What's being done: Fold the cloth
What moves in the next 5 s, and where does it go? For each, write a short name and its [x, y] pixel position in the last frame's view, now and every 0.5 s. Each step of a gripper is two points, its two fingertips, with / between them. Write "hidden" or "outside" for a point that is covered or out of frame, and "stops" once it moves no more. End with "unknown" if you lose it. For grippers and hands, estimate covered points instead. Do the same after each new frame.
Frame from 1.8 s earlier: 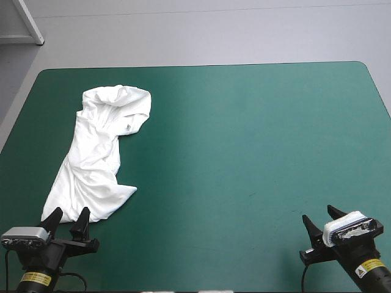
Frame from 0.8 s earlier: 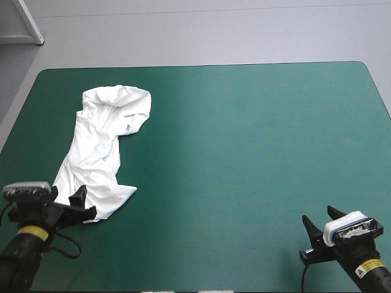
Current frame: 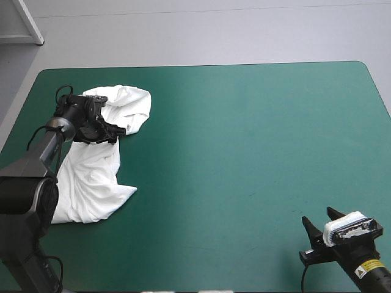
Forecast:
white t-shirt: [97, 156] [99, 154] [139, 137] [207, 155] [214, 158] [218, 161] [223, 164] stops
left gripper: [87, 142]/[112, 142] [105, 140]/[109, 141] [156, 134]/[159, 136] [223, 181]/[226, 183] [202, 197]/[210, 202] [178, 213]/[192, 221] [156, 228]/[175, 238] [174, 223]/[190, 232] [183, 223]/[191, 227] [182, 225]/[185, 227] [177, 226]/[180, 228]
right gripper: [304, 217]/[329, 208] [304, 217]/[329, 208] [304, 216]/[329, 207] [307, 210]/[333, 200] [306, 204]/[332, 195] [306, 198]/[331, 190] [305, 192]/[331, 184] [304, 183]/[330, 175] [288, 149]/[310, 142] [274, 132]/[290, 127] [264, 130]/[275, 127]

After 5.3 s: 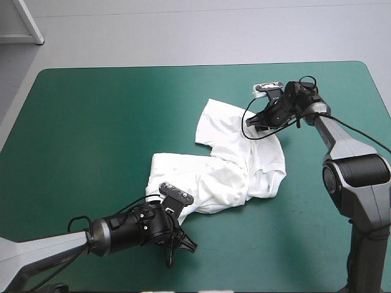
white t-shirt: [222, 164] [227, 158] [221, 136] [203, 114] [210, 123] [226, 136] [224, 139] [225, 144] stops
left gripper: [175, 226]/[178, 228] [160, 200]/[164, 202] [113, 107]/[117, 109] [22, 31]/[26, 32] [29, 8]/[31, 9] [106, 53]/[109, 54] [127, 77]/[133, 78] [133, 81]/[144, 81] [137, 92]/[154, 94] [172, 148]/[190, 150] [205, 230]/[220, 219]
right gripper: [258, 129]/[267, 128] [265, 111]/[268, 111] [303, 61]/[307, 59] [354, 28]/[359, 26] outside [329, 47]/[333, 46] [299, 73]/[306, 72] [294, 85]/[308, 85] [311, 101]/[328, 99] [329, 114]/[348, 112] [336, 126]/[357, 125]

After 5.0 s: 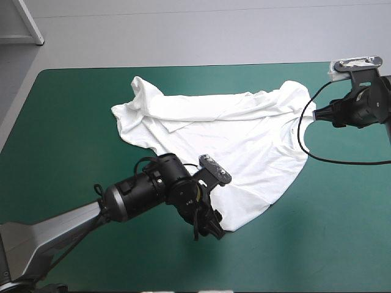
white t-shirt: [225, 144] [225, 144] [225, 144] [225, 144] [225, 144] [225, 143] [244, 106] [247, 75] [243, 90] [240, 106] [235, 121]
left gripper: [204, 230]/[219, 219] [214, 229]/[233, 227] [221, 222]/[224, 223] [221, 222]/[224, 223] [221, 222]/[224, 223] [220, 218]/[224, 220] [181, 114]/[185, 116] [87, 11]/[92, 13] [87, 20]/[92, 22] [87, 29]/[91, 31] [89, 40]/[93, 41]
right gripper: [337, 126]/[357, 125] [334, 125]/[355, 124] [321, 117]/[341, 116] [314, 111]/[331, 111] [306, 110]/[318, 112] [306, 114]/[309, 113] [338, 43]/[342, 42] [374, 18]/[378, 17] [363, 13]/[367, 11] [352, 8]/[356, 6] [338, 6]/[342, 5]

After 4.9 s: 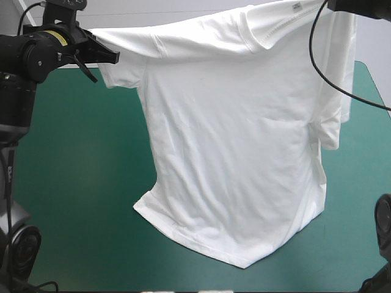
white t-shirt: [236, 120] [227, 126] [217, 133] [211, 137] [211, 137] [211, 137] [211, 137] [211, 137] [209, 130] [201, 90] [197, 83]
left gripper: [87, 37]/[91, 38] [100, 58]/[105, 59] [112, 79]/[118, 79] [112, 93]/[124, 92] [101, 116]/[120, 117] [98, 171]/[117, 172] [114, 173]/[132, 175] [129, 172]/[133, 173] [125, 158]/[128, 158] [86, 84]/[90, 84] [34, 28]/[37, 29]
right gripper: [342, 3]/[346, 2] [310, 27]/[316, 28] [278, 52]/[285, 55] [267, 64]/[277, 68] [284, 89]/[298, 92] [298, 157]/[315, 159] [296, 193]/[317, 193] [271, 192]/[281, 192] [276, 162]/[280, 161] [294, 78]/[298, 77] [335, 20]/[338, 20]

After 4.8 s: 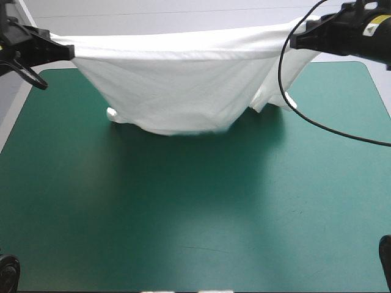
white t-shirt: [191, 74] [203, 91] [209, 94] [204, 66] [200, 39] [199, 72] [199, 105] [202, 135] [201, 175] stops
left gripper: [49, 40]/[53, 42] [19, 16]/[21, 16] [0, 0]/[0, 0] outside [93, 0]/[97, 0] [116, 52]/[119, 52] [114, 118]/[117, 119] [96, 180]/[99, 181] [87, 248]/[92, 249] [89, 237]/[106, 236] [101, 192]/[119, 190]
right gripper: [312, 29]/[315, 28] [360, 12]/[361, 11] [390, 0]/[390, 0] outside [291, 2]/[294, 1] [275, 53]/[278, 52] [279, 119]/[282, 118] [295, 181]/[299, 181] [300, 251]/[305, 250] [292, 244]/[308, 240] [295, 208]/[310, 202]

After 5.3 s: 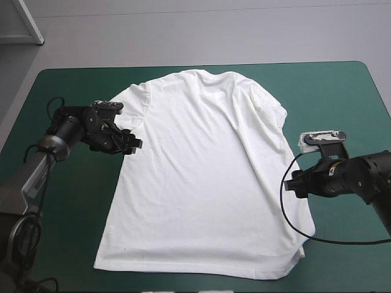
white t-shirt: [201, 178] [201, 178] [201, 178] [201, 178] [202, 160] [205, 132] [200, 103] [200, 80] [200, 101] [201, 127] [200, 151]
left gripper: [112, 152]/[130, 153] [118, 149]/[131, 149] [124, 145]/[132, 146] [129, 142]/[133, 143] [119, 119]/[122, 120] [101, 82]/[105, 82] [73, 52]/[76, 53] [82, 25]/[86, 26] [93, 81]/[96, 82] [104, 148]/[107, 149] [95, 187]/[98, 187]
right gripper: [299, 196]/[315, 191] [290, 179]/[306, 176] [281, 162]/[297, 160] [273, 146]/[288, 146] [282, 120]/[291, 120] [296, 81]/[301, 80] [307, 47]/[311, 46] [298, 16]/[302, 15] [294, 75]/[298, 74] [290, 146]/[294, 146] [297, 182]/[301, 181]

